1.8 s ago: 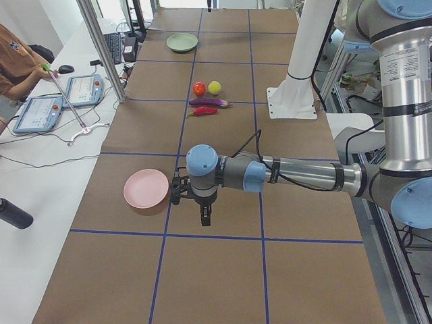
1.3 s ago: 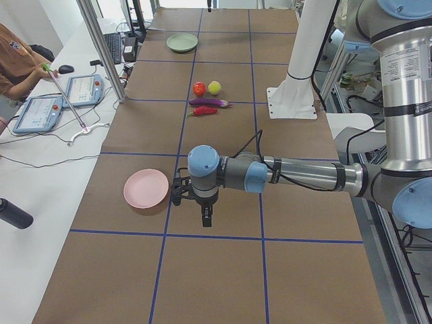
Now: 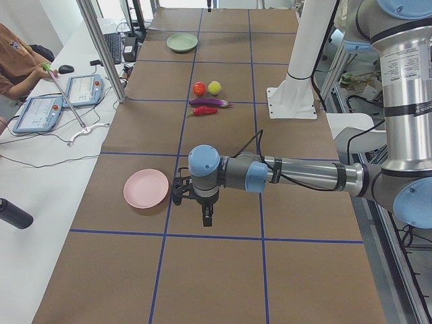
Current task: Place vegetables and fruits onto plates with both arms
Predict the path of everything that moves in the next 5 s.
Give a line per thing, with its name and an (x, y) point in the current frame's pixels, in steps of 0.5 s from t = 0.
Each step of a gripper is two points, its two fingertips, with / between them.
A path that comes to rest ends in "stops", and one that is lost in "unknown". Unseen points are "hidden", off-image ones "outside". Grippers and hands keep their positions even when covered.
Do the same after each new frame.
robot's left gripper: (208, 223)/(209, 200) (208, 222)/(208, 199) (209, 222)/(210, 199) (208, 213)/(210, 190) (207, 201)/(209, 179) (207, 195)/(209, 174) stops
robot's right gripper: (210, 14)/(210, 9) (210, 15)/(210, 10) (210, 19)/(209, 15) (208, 29)/(208, 25) (203, 45)/(206, 42) (207, 67)/(213, 63) (208, 77)/(216, 74) (210, 83)/(219, 80) (211, 85)/(220, 83) stops

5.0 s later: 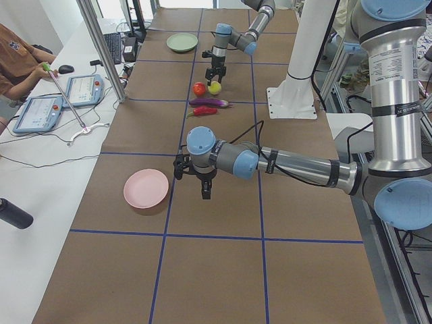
yellow-green peach: (215, 88) (209, 82) (204, 76) (195, 61) (183, 42) (185, 39) (188, 37) stops
red chili pepper: (203, 111) hidden hidden hidden (203, 111) (203, 111) (203, 111) (200, 109) (196, 107) (187, 117) (164, 155)
robot's left gripper: (207, 195)/(209, 174) (207, 195)/(209, 174) (203, 171)/(203, 151) (204, 133)/(203, 117) (208, 116)/(207, 104) (208, 116)/(207, 105) (207, 116)/(206, 106) (207, 114)/(206, 105) (204, 110)/(204, 106) (192, 115)/(192, 111) (170, 152)/(169, 148)
robot's right gripper: (209, 87)/(219, 84) (209, 88)/(218, 86) (204, 82)/(212, 80) (188, 58)/(196, 56) (179, 43)/(184, 40) (181, 37)/(184, 33) (185, 37)/(188, 31) (187, 36)/(189, 31) (187, 35)/(190, 31) (189, 47)/(195, 44) (197, 67)/(205, 64)

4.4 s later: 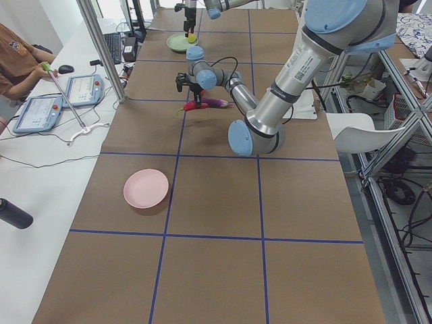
round red fruit: (199, 88) (199, 88) (199, 88) (199, 88) (199, 88) (199, 88) (199, 88) (199, 88) (199, 88) (196, 84) (191, 78)
red chili pepper: (194, 106) (170, 145) (153, 173) (147, 178) (142, 184) (138, 188) stops
robot's left gripper: (196, 110)/(195, 107) (176, 139)/(176, 134) (154, 181)/(154, 176) (142, 192)/(141, 188) (138, 193)/(136, 181) (138, 193)/(135, 178) (139, 193)/(136, 178) (138, 191)/(136, 176) (138, 188)/(135, 173) (142, 171)/(138, 157) (164, 141)/(159, 128)
robot's right gripper: (188, 42)/(193, 38) (195, 62)/(202, 59) (199, 72)/(207, 69) (199, 78)/(208, 76) (197, 84)/(207, 81) (198, 86)/(208, 82) (197, 87)/(207, 83) (197, 88)/(206, 84) (196, 90)/(206, 86) (196, 90)/(204, 87) (188, 80)/(197, 78)

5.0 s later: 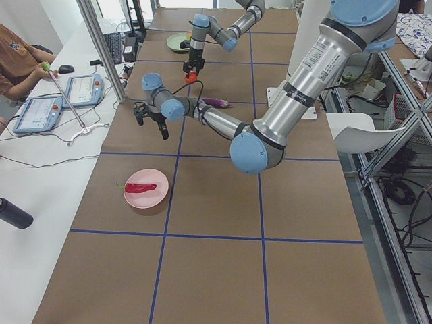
round red fruit: (191, 78) (184, 63) (177, 46) (173, 36) (174, 39) stops
purple eggplant: (209, 103) (209, 103) (209, 103) (209, 103) (209, 103) (206, 103) (197, 104) (187, 105) (175, 129) (162, 154) (153, 173)
robot's left gripper: (166, 139)/(161, 126) (191, 115)/(187, 103) (203, 105)/(201, 93) (208, 104)/(206, 93) (207, 106)/(208, 95) (210, 107)/(211, 98) (211, 105)/(212, 101) (192, 107)/(192, 103) (168, 140)/(166, 135) (157, 169)/(157, 164) (157, 177)/(157, 169)
robot's right gripper: (187, 79)/(196, 77) (175, 57)/(183, 54) (171, 40)/(176, 36) (173, 39)/(179, 34) (174, 39)/(180, 33) (174, 38)/(180, 32) (175, 34)/(181, 28) (187, 29)/(193, 24) (197, 26)/(201, 22) stops

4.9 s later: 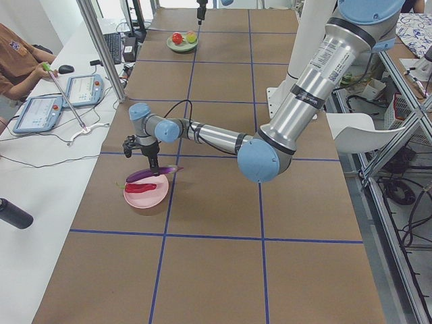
robot's left gripper: (157, 175)/(157, 170) (154, 172)/(153, 158) (159, 173)/(160, 155) (164, 204)/(170, 183) (174, 223)/(180, 200) (180, 221)/(183, 198) (183, 221)/(186, 198) (182, 212)/(186, 189) (192, 213)/(195, 190) stops
robot's right gripper: (200, 26)/(203, 22) (200, 26)/(203, 22) (199, 23)/(202, 19) (204, 14)/(205, 10) (210, 11)/(211, 7) (210, 11)/(210, 6) (210, 11)/(211, 7) stops

